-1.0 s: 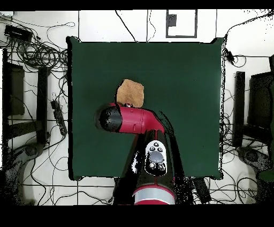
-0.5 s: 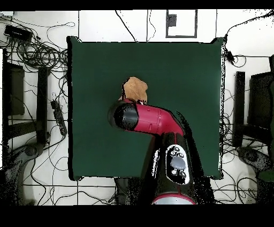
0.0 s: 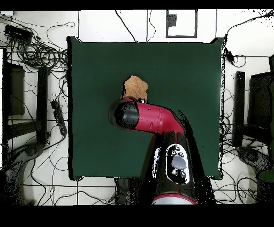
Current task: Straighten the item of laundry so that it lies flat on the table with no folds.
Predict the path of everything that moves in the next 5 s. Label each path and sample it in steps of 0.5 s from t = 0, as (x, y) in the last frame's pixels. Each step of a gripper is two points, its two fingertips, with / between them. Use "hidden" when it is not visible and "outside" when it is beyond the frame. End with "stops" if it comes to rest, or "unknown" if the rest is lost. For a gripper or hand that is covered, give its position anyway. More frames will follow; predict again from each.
tan cloth: (135, 92) (134, 91) (132, 91) (129, 90) (128, 89) (128, 89) (127, 88) (126, 88) (126, 88) (125, 93) (125, 110)
gripper: (130, 102)/(139, 102) (126, 101)/(135, 101) (121, 101)/(130, 100) (114, 97)/(122, 96) (114, 95)/(122, 94) (113, 96)/(121, 94) (111, 93)/(119, 92) (114, 92)/(118, 91) (116, 91)/(116, 91) (117, 97)/(117, 97) (117, 119)/(117, 119)

